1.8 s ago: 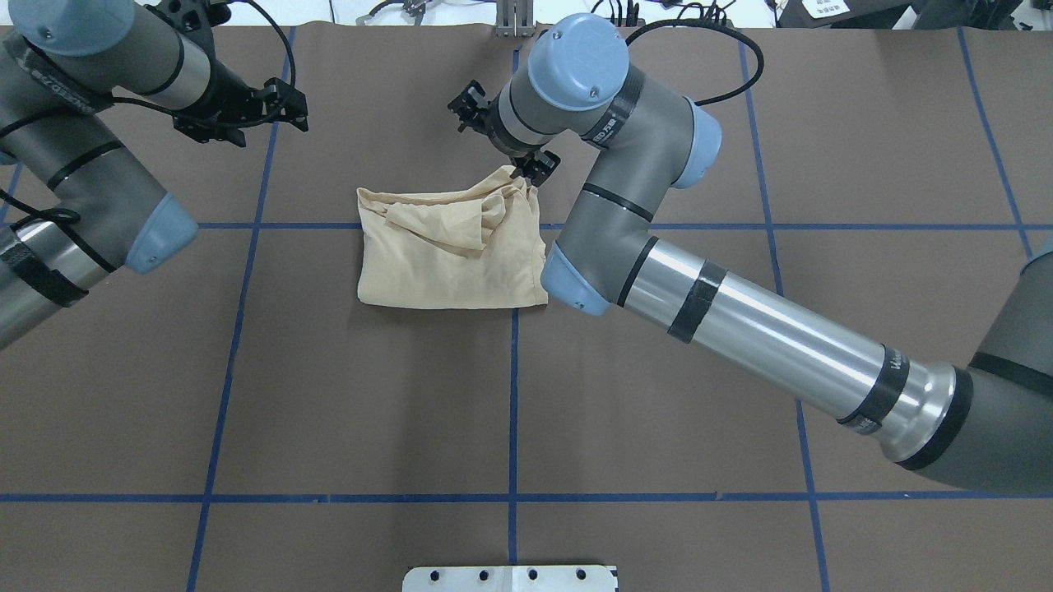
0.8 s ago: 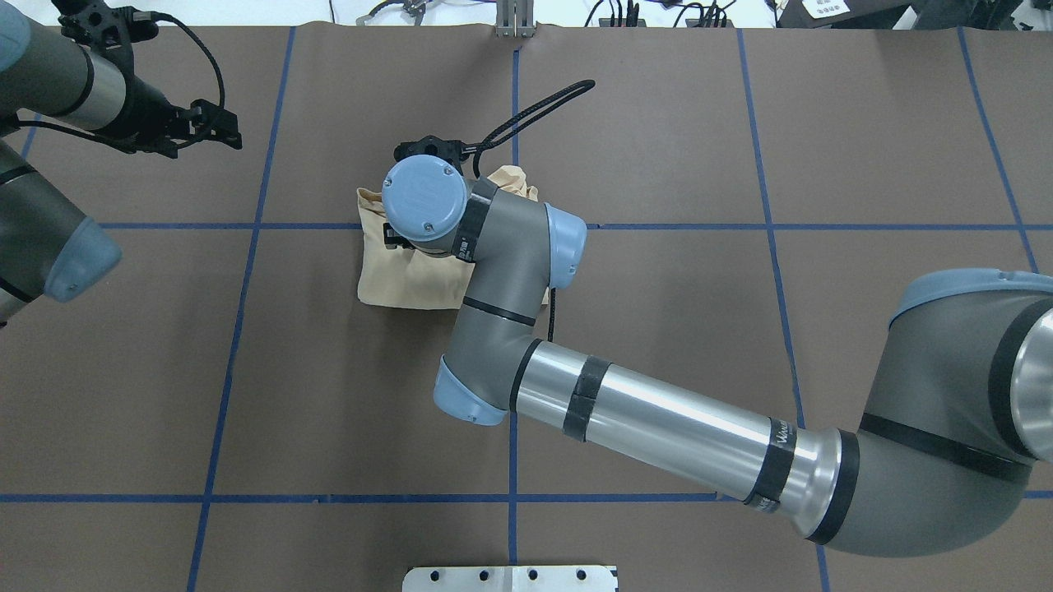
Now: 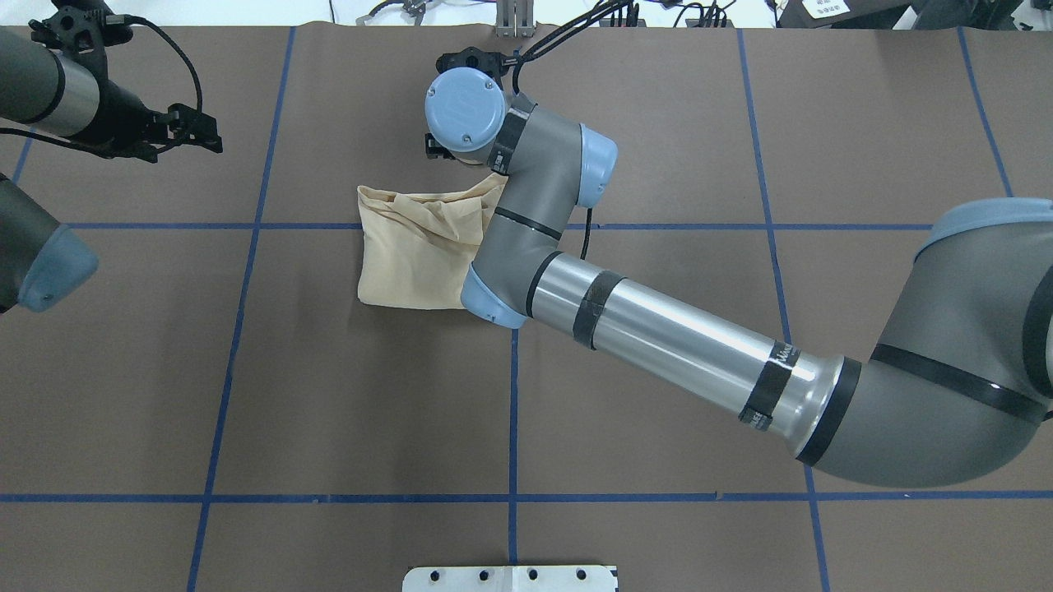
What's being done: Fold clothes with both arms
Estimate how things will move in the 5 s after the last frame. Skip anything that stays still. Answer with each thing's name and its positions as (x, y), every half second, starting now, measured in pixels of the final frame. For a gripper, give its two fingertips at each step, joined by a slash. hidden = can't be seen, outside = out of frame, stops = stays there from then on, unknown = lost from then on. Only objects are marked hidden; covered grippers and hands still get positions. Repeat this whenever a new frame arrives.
cream cloth garment: (454, 247) (454, 247) (454, 247) (454, 247) (454, 247) (454, 247) (454, 247) (454, 242) (454, 229) (453, 221) (452, 217)
robot's left gripper: (158, 155)/(219, 147) (209, 151)/(268, 137) (333, 187)/(389, 174) (413, 208)/(451, 203) (446, 226)/(448, 226) (455, 251)/(455, 251) (456, 257)/(456, 257) (460, 243)/(461, 243) (448, 200)/(449, 200) (453, 182)/(454, 182) (432, 141)/(432, 141)
robot's right gripper: (454, 155)/(510, 152) (457, 104)/(516, 104) (496, 96)/(554, 96) (510, 95)/(568, 95) (520, 89)/(578, 90) (525, 90)/(582, 91) (529, 93)/(586, 94) stops

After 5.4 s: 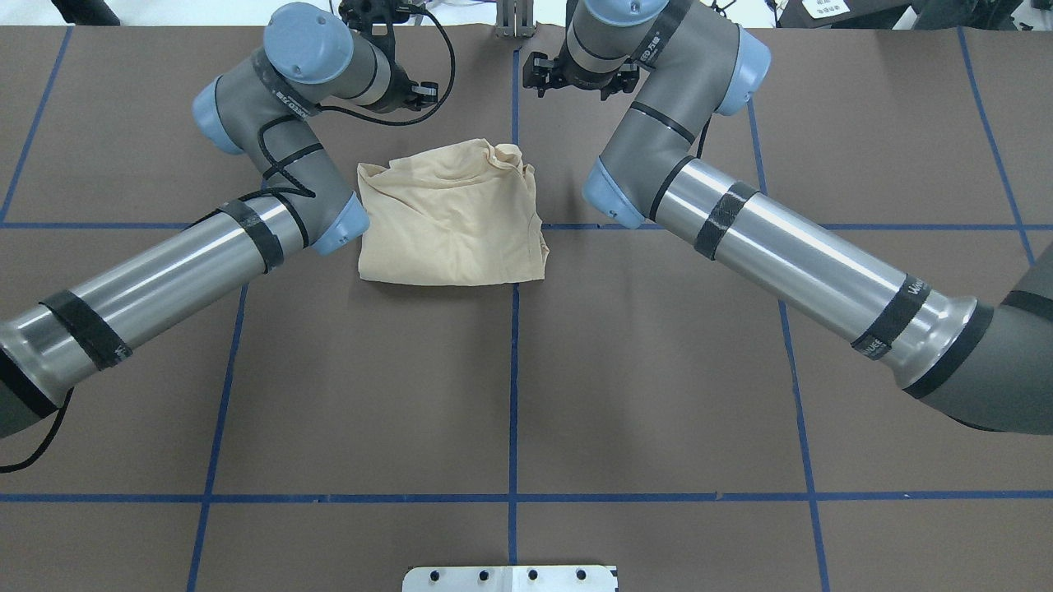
robot's left gripper: (417, 104)/(417, 104) (374, 87)/(374, 87) (270, 97)/(298, 101) (103, 92)/(159, 109) outside/(32, 117) outside outside outside outside outside outside
robot's right gripper: (543, 91)/(601, 94) (607, 103)/(665, 109) (678, 128)/(740, 131) (765, 141)/(831, 145) (829, 166)/(896, 173) (938, 187)/(1008, 184) outside outside outside outside outside

